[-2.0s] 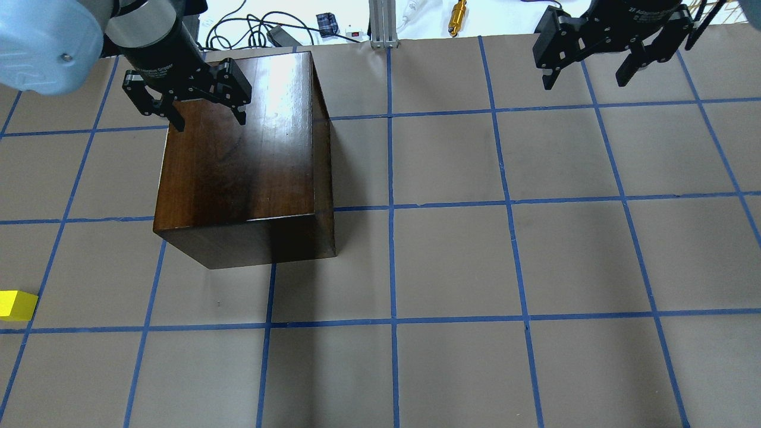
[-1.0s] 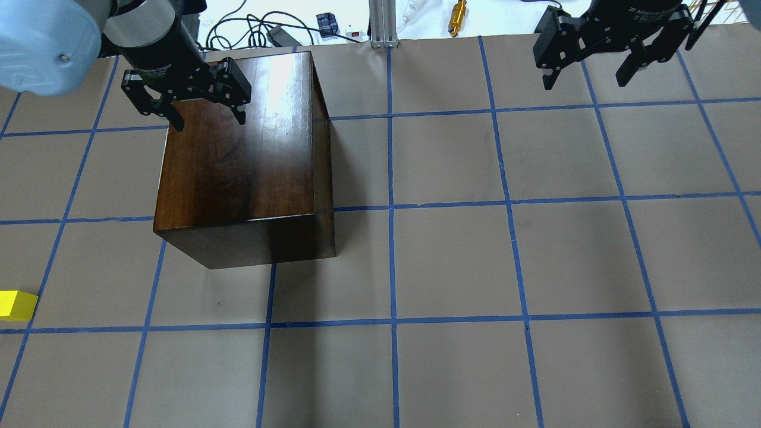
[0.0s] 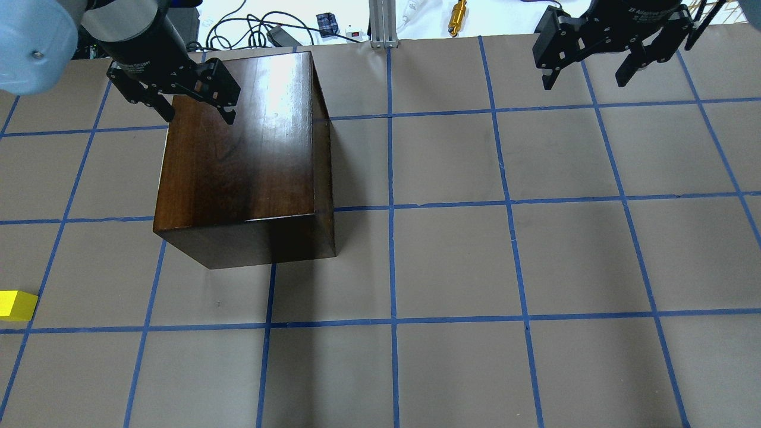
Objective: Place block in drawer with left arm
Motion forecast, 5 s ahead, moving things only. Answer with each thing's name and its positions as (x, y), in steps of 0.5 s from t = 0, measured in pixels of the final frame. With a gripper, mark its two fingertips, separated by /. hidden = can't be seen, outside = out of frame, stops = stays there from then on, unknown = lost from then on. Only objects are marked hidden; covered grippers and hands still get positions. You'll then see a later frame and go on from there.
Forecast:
light wooden drawer with dark front: hidden hidden hidden hidden hidden hidden hidden hidden hidden (210, 163) (188, 165)
left gripper: (169, 120)/(231, 122) (117, 124)/(174, 114) (91, 138)/(142, 125) (87, 151)/(131, 136) (113, 162)/(152, 148) (131, 172)/(164, 156) (140, 176)/(169, 158) (146, 178)/(173, 157) (139, 176)/(168, 156) (120, 178)/(151, 159) (95, 185)/(127, 165)

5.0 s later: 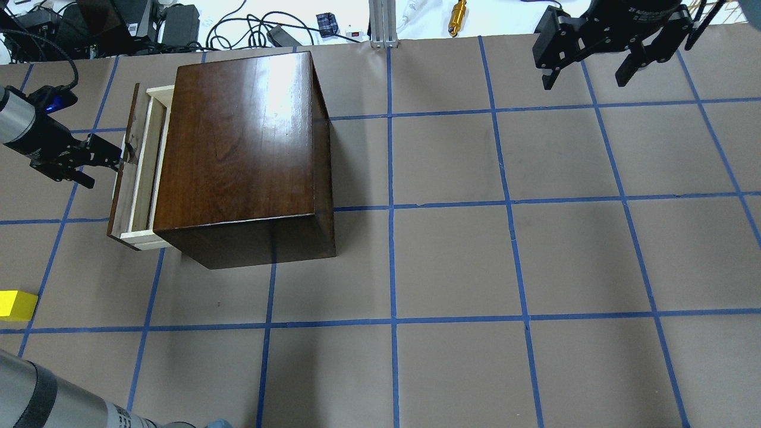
light wooden drawer with dark front: (187, 165) (171, 167) (163, 169) stops
left gripper: (93, 185)/(125, 165) (76, 191)/(106, 170) (68, 194)/(98, 172) (65, 195)/(94, 173) (66, 193)/(94, 172) (45, 184)/(80, 166) outside outside outside outside outside

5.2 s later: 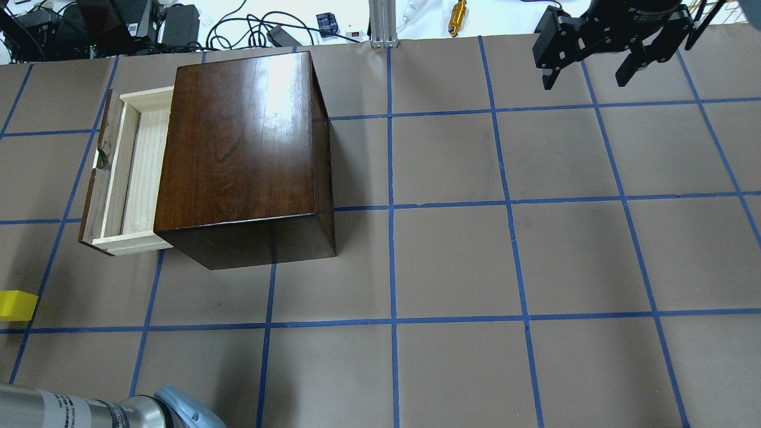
left gripper: outside (11, 282)/(0, 326) (15, 284)/(3, 329) (22, 281)/(10, 326) (25, 279)/(14, 325) (26, 281)/(16, 326) (22, 283)/(17, 322) (17, 285)/(17, 319) (14, 284)/(14, 317) (4, 278)/(6, 313) outside

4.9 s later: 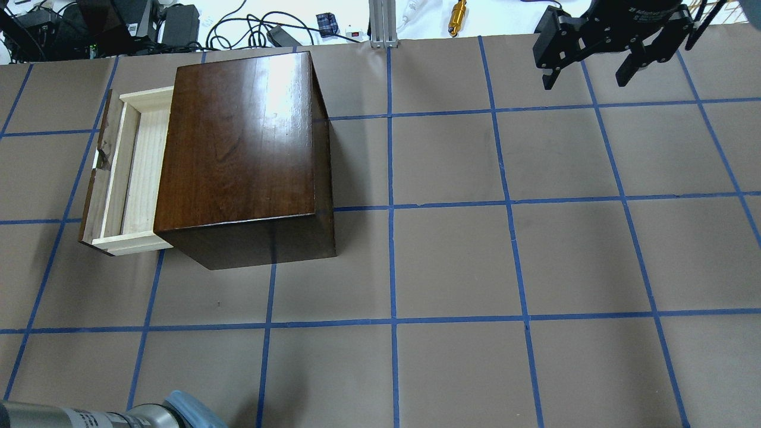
yellow block: hidden hidden (90, 120) (113, 134) (134, 148) (139, 157) (143, 162) (143, 164) stops
left gripper: outside outside (86, 103)/(92, 138) (109, 118)/(117, 151) (130, 134)/(137, 165) (137, 142)/(143, 174) (140, 146)/(145, 178) (131, 138)/(141, 169) (117, 125)/(134, 153) (109, 112)/(133, 138) (149, 105)/(194, 126)

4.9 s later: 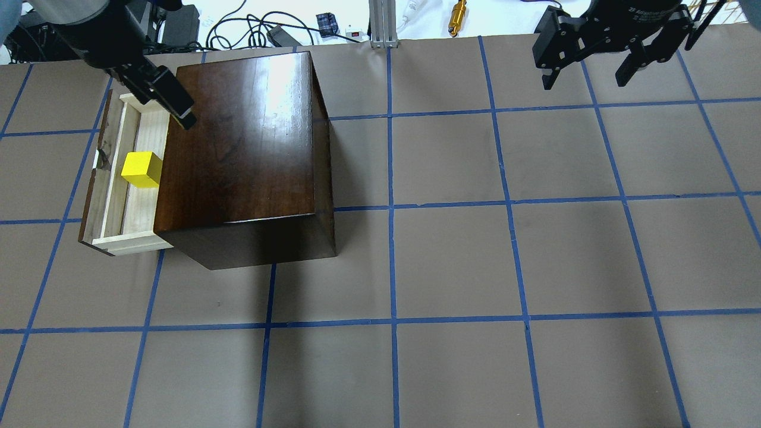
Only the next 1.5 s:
left gripper: (147, 102)/(190, 126) (155, 113)/(207, 126) (162, 124)/(223, 126) (171, 131)/(236, 123)

